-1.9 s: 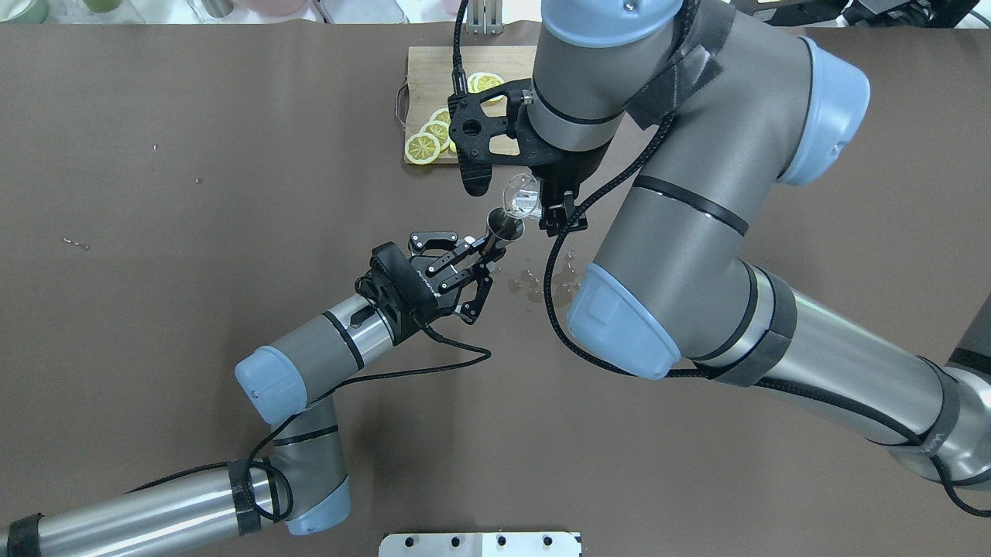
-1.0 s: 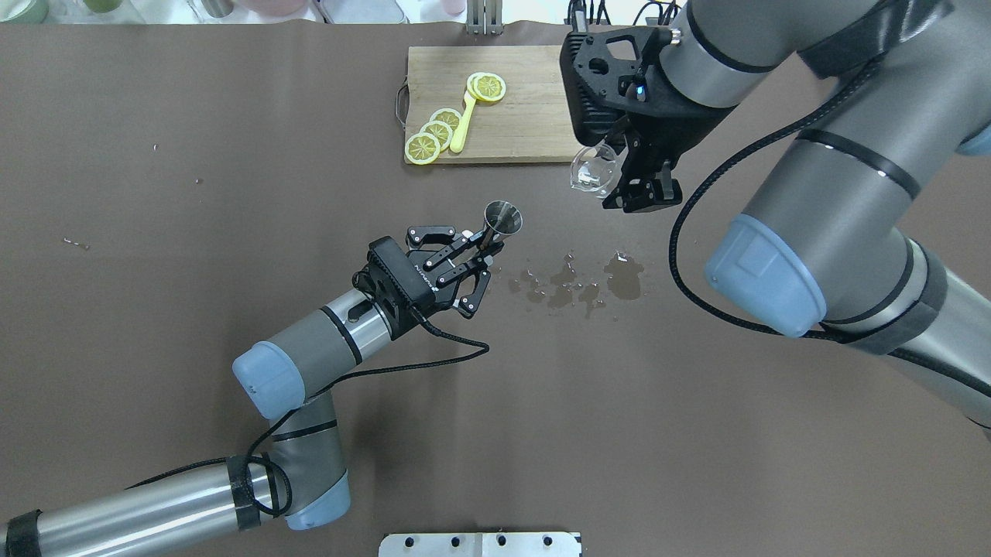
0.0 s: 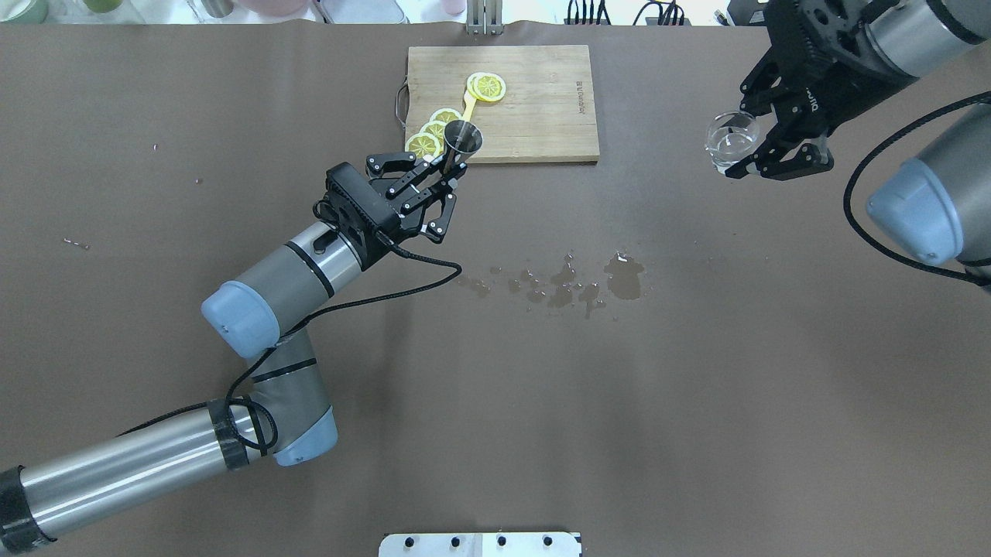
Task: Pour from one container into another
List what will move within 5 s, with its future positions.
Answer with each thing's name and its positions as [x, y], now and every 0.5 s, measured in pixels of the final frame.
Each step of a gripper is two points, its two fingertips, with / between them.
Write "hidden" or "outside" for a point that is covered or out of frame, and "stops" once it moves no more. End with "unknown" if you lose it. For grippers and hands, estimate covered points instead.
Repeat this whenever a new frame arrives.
steel jigger: [455, 152] [417, 120] [368, 94] [336, 66] [316, 45] [289, 34] [229, 49] [197, 64] [168, 78] [142, 94] [133, 120]
small clear glass cup: [732, 141] [773, 143] [792, 152] [807, 166] [814, 170] [809, 170] [784, 173] [766, 195] [750, 220] [735, 243] [729, 249]
robot's left gripper: [456, 157]/[466, 168] [417, 125]/[428, 136] [368, 101]/[378, 112] [333, 71]/[344, 82] [315, 46]/[327, 57] [296, 36]/[308, 46] [232, 57]/[245, 64] [171, 64]/[185, 67] [160, 81]/[175, 83] [150, 100]/[164, 100] [138, 124]/[154, 123]
robot's right gripper: [728, 174]/[720, 138] [771, 172]/[762, 138] [784, 181]/[774, 149] [798, 194]/[791, 164] [804, 195]/[801, 166] [797, 192]/[799, 164] [766, 193]/[774, 167] [743, 207]/[752, 182] [725, 247]/[729, 220] [724, 261]/[725, 234] [724, 261]/[724, 235]

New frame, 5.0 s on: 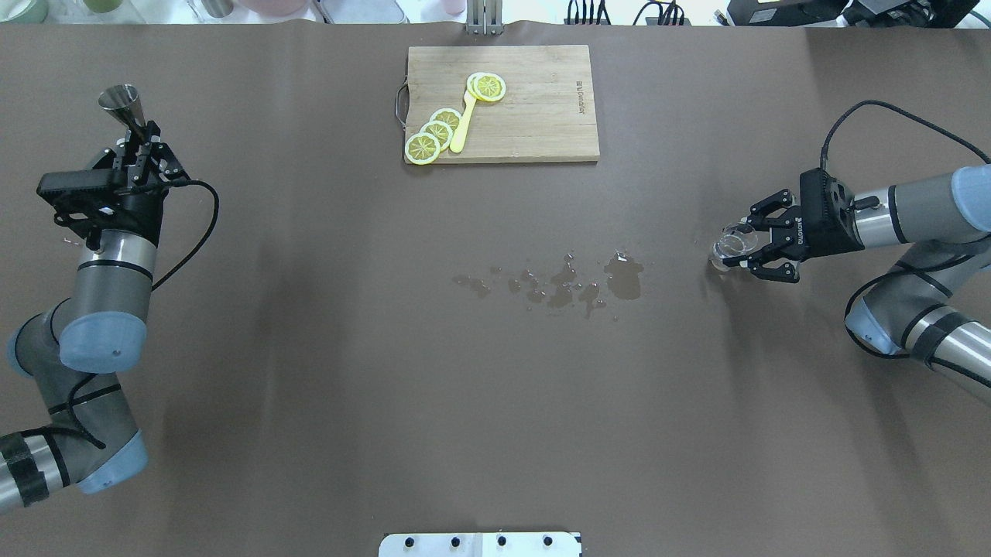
steel jigger: [133, 121] [126, 133] [118, 146] [116, 157] [116, 167] [116, 178] [122, 179] [130, 177] [139, 175] [143, 179] [147, 195]
robot's left gripper: [138, 124]/[153, 124] [116, 136]/[131, 134] [117, 148]/[133, 144] [115, 163]/[131, 159] [116, 175]/[131, 170] [115, 183]/[130, 178] [120, 185]/[134, 180] [123, 185]/[138, 180] [139, 175]/[154, 171] [143, 177]/[158, 173] [147, 192]/[162, 188]
robot's right gripper: [724, 261]/[724, 235] [725, 260]/[726, 233] [725, 255]/[726, 228] [725, 253]/[725, 227] [725, 254]/[726, 227] [727, 255]/[727, 228] [728, 257]/[728, 230] [727, 257]/[728, 230] [729, 261]/[731, 224] [732, 265]/[734, 215] [735, 249]/[738, 199]

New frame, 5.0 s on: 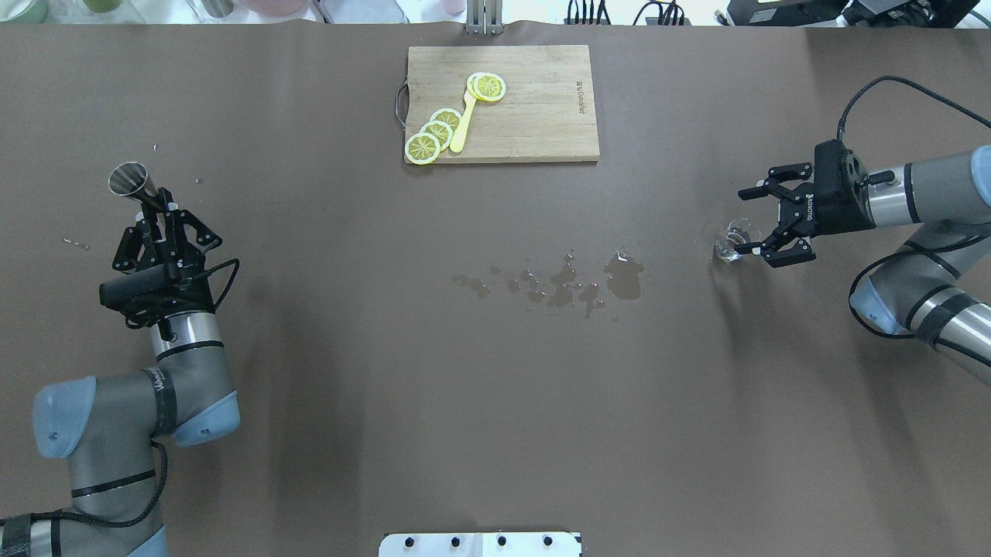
steel jigger: [147, 195] [160, 209] [162, 214] [163, 217] [165, 221] [167, 224] [169, 228] [171, 230] stops
robot's left gripper: [148, 193]/[162, 189] [159, 205]/[172, 201] [162, 214]/[175, 210] [162, 215]/[175, 211] [162, 216]/[176, 212] [165, 219]/[179, 215] [169, 223]/[182, 219] stops
robot's right gripper: [735, 248]/[738, 199] [749, 220]/[754, 171] [773, 180]/[784, 135] [795, 150]/[817, 115] [835, 141]/[869, 120] [901, 151]/[947, 144] [989, 204]/outside outside outside stops

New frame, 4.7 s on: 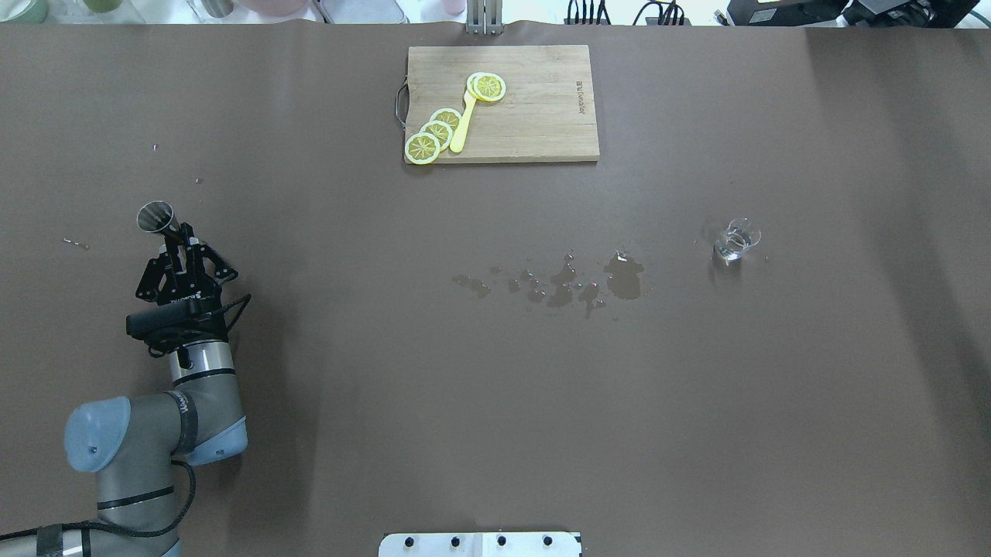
robot's left gripper: [171, 227]/[185, 224] [171, 228]/[185, 225] [170, 231]/[191, 226] [166, 233]/[195, 226] [153, 242]/[213, 228] [160, 247]/[221, 234] [162, 252]/[223, 240] [162, 259]/[224, 249] [157, 269]/[220, 261] [155, 276]/[220, 270] [147, 268]/[215, 263]

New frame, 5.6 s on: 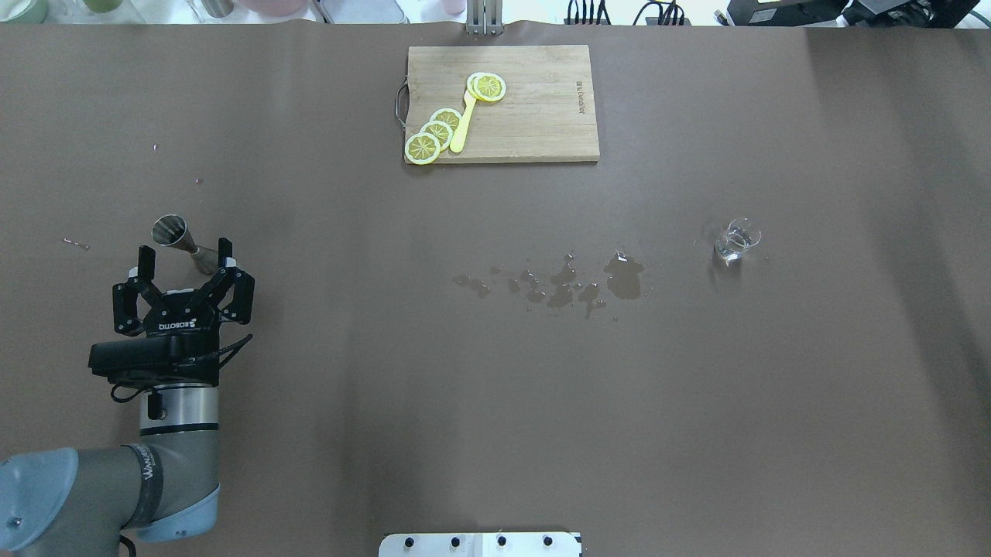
robot's left gripper: [150, 246]/[222, 239] [168, 226]/[244, 219] [174, 217]/[249, 207] [171, 208]/[247, 196] [173, 199]/[250, 187] [178, 187]/[256, 178] [185, 163]/[265, 163] [190, 115]/[270, 124] [200, 29]/[276, 49] outside/[259, 15] outside/[186, 5]

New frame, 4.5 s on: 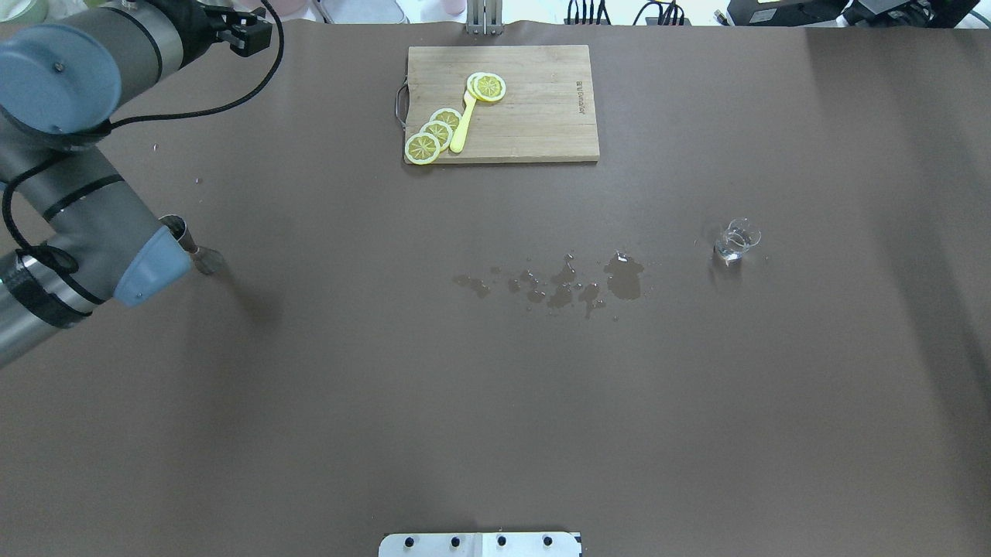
robot's left gripper: outside/[262, 15] outside/[196, 4] [37, 18]/[99, 30] outside outside outside outside outside stops

